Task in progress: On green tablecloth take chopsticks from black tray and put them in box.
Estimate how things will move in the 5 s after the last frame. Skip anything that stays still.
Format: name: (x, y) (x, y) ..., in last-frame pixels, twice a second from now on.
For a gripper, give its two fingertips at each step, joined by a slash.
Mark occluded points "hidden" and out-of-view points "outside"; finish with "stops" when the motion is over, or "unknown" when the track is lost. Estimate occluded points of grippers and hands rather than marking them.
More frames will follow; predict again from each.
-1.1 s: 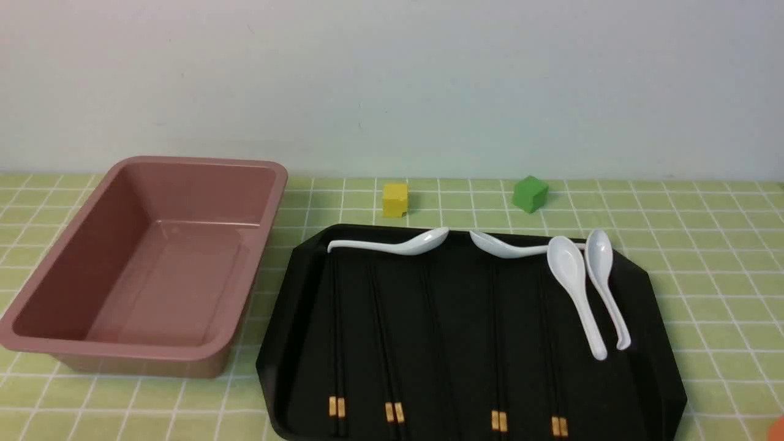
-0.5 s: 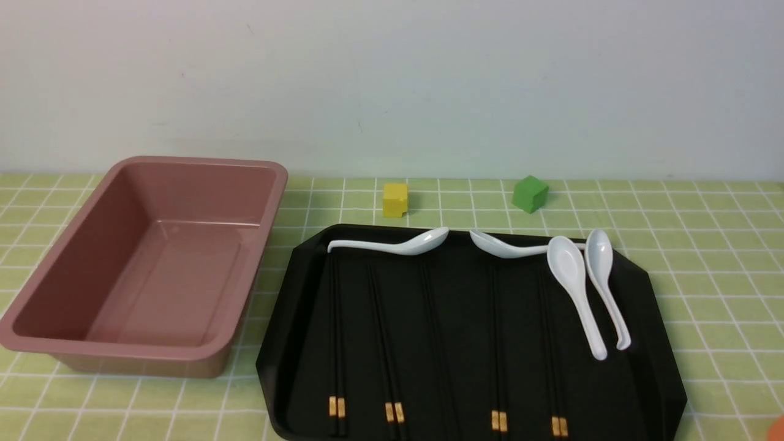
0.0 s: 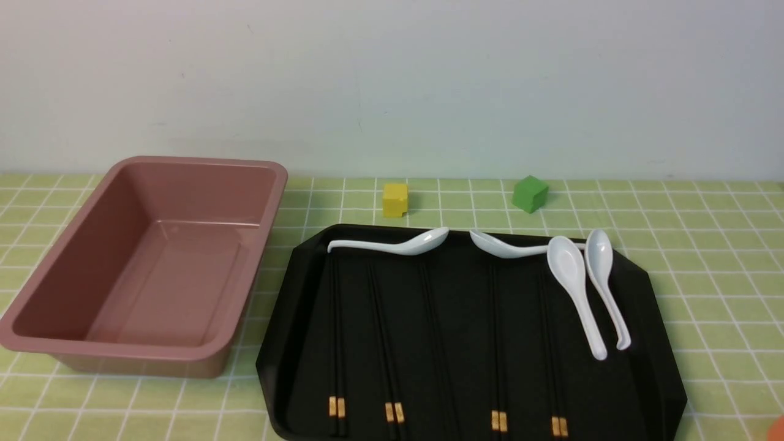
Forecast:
pair of black chopsticks with gold bands: (337, 344) (337, 344) (337, 344) (337, 344) (337, 344) (337, 344) (333, 331) (320, 290) (270, 249) (140, 250) (147, 283)
robot's left gripper: outside outside outside/(62, 427) (146, 412)/(146, 412) (269, 401)/(269, 401) (309, 373)/(330, 373) (321, 365)/(355, 363) (334, 375)/(351, 373) (249, 240)/(263, 236) (131, 274)/(144, 273) (112, 246)/(124, 244)

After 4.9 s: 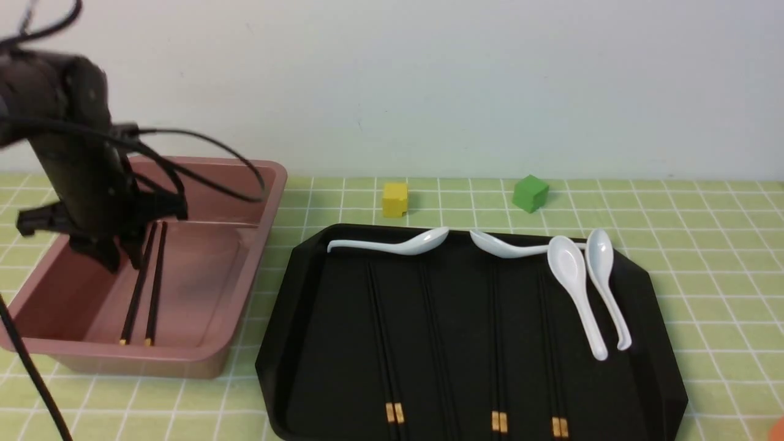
robot's left gripper: (117, 263)/(136, 260) (43, 196)/(43, 196) (35, 353)/(35, 353) (5, 351)/(5, 351) (10, 358)/(11, 358) outside outside stops

